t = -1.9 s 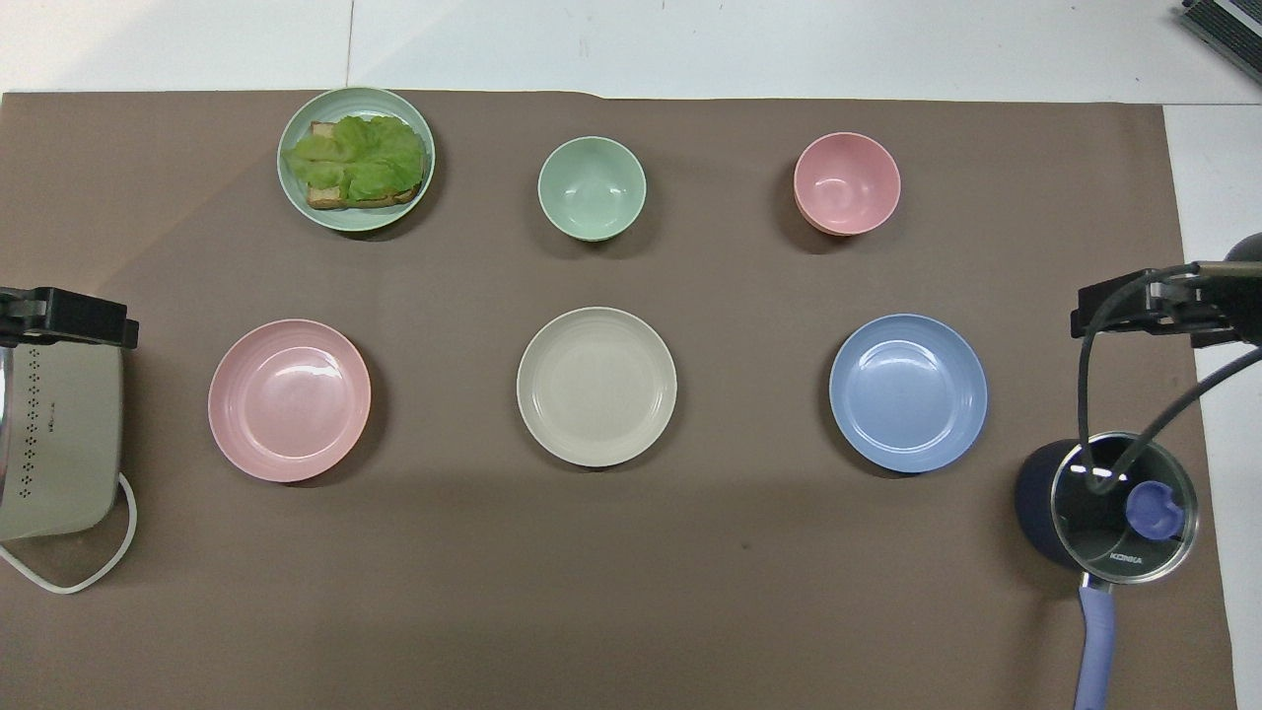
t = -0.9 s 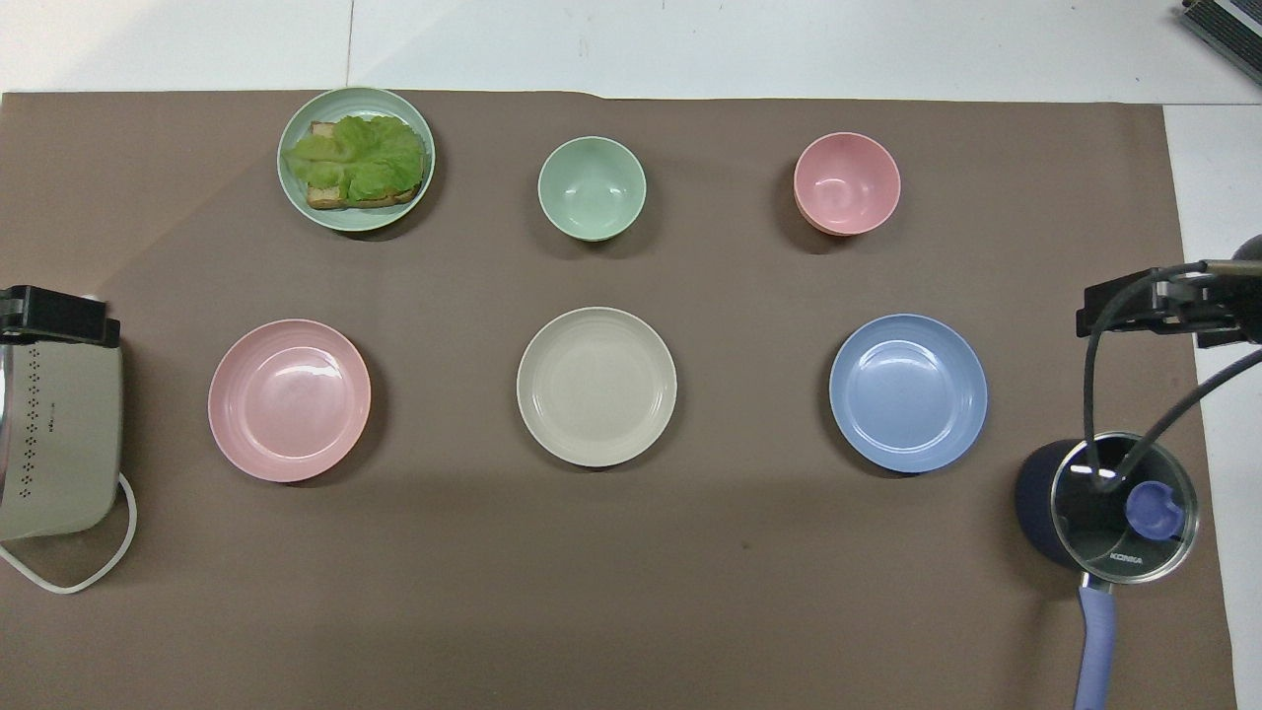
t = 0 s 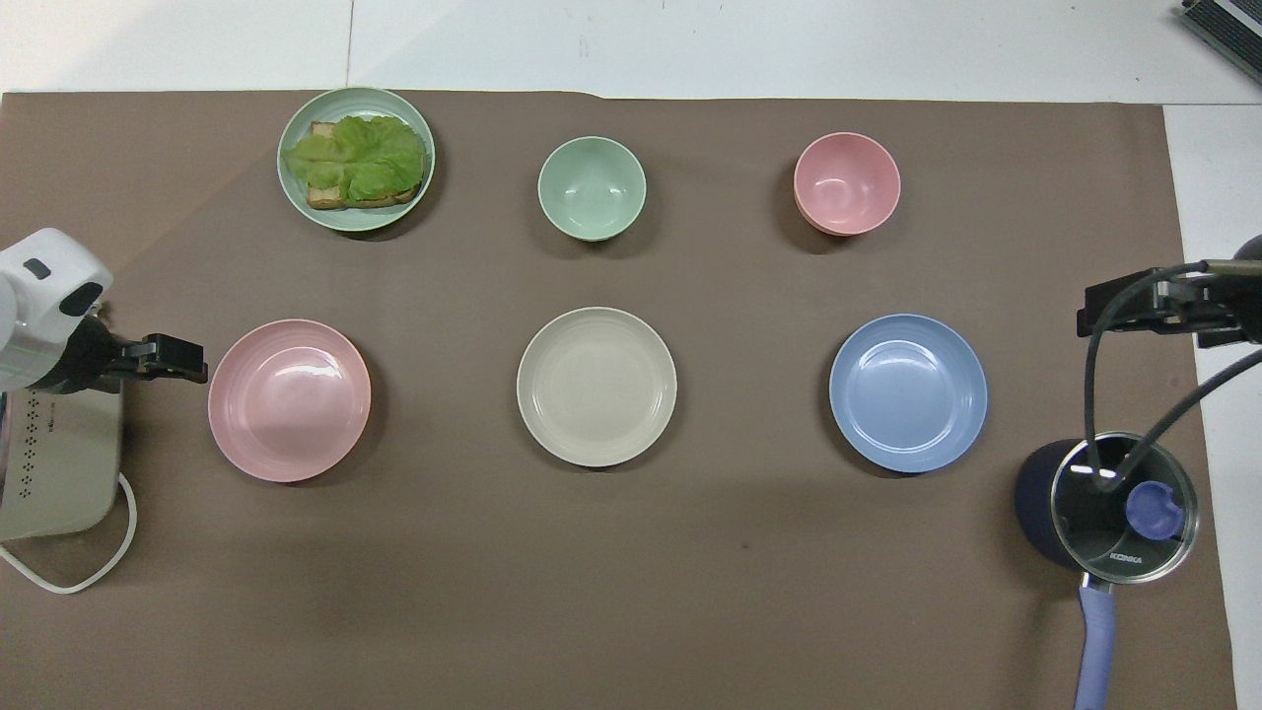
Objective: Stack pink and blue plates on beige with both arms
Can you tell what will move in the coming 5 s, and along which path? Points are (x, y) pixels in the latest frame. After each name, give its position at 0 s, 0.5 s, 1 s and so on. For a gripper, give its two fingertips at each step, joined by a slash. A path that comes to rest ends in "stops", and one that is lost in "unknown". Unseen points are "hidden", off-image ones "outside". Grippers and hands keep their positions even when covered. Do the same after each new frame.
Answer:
pink plate: (290, 400) (290, 400) (290, 400) (303, 404) (313, 393) (479, 378) (605, 375) (597, 371) (596, 380) stops
robot's left gripper: (198, 372)/(115, 383) (238, 388)/(165, 400) (251, 420)/(185, 435) (231, 433)/(226, 435) (222, 426)/(218, 428) (389, 415)/(386, 417) (547, 415)/(544, 417) (534, 412)/(531, 414) (532, 416)/(512, 429) (420, 357)/(349, 393) (263, 329)/(171, 340)
robot's right gripper: (1201, 334)/(1088, 324) (1201, 334)/(1088, 324) (1202, 334)/(1088, 324) (1203, 334)/(1089, 324) (1203, 334)/(1089, 324) (1200, 334)/(1086, 324) (1200, 334)/(1086, 324) (1200, 320)/(1087, 310) (1191, 305)/(1080, 296) (1120, 309)/(1027, 307) (1045, 349)/(974, 349)

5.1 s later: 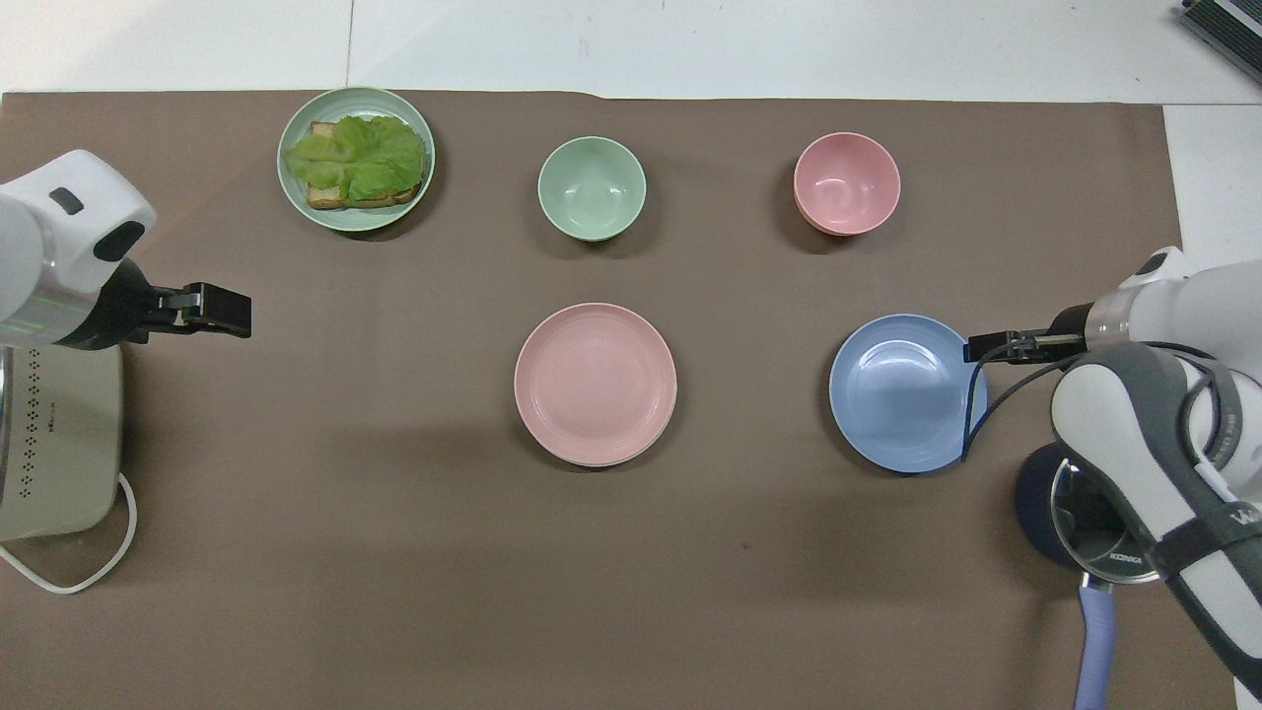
blue plate: (907, 392) (907, 392) (903, 387) (890, 369) (869, 354) (775, 344) (631, 375) (603, 376) (596, 382) stops
robot's left gripper: (241, 325)/(145, 331) (187, 310)/(80, 314) stops
robot's right gripper: (1038, 353)/(970, 353) (1001, 369)/(948, 366) (974, 376)/(959, 375) (965, 371)/(962, 371) (951, 354)/(949, 354) (863, 350)/(860, 349) (722, 383)/(719, 382) (690, 375)/(687, 375) (672, 385)/(669, 384) (701, 373)/(650, 367) (856, 324)/(783, 306)

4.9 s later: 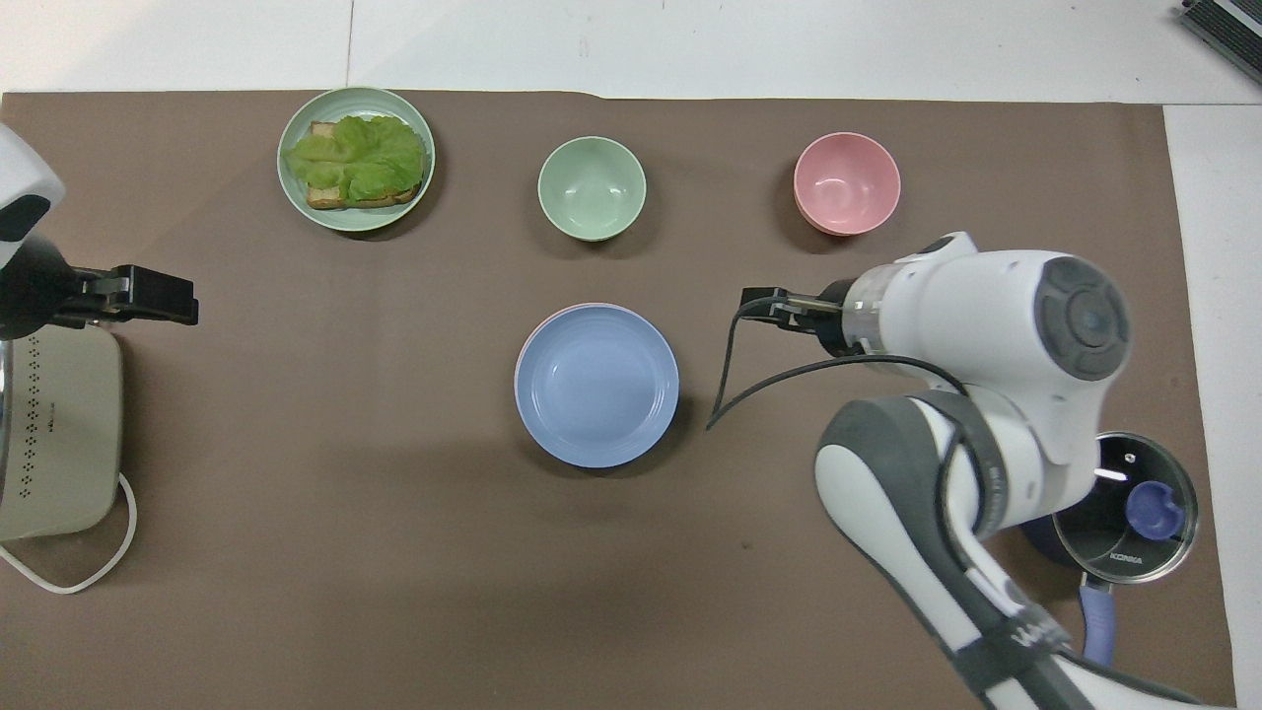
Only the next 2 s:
robot's right gripper: (814, 329)/(743, 311) (1051, 345)/(962, 329) (1187, 356)/(1073, 341) (1182, 322)/(1069, 311) (1183, 322)/(1070, 312)

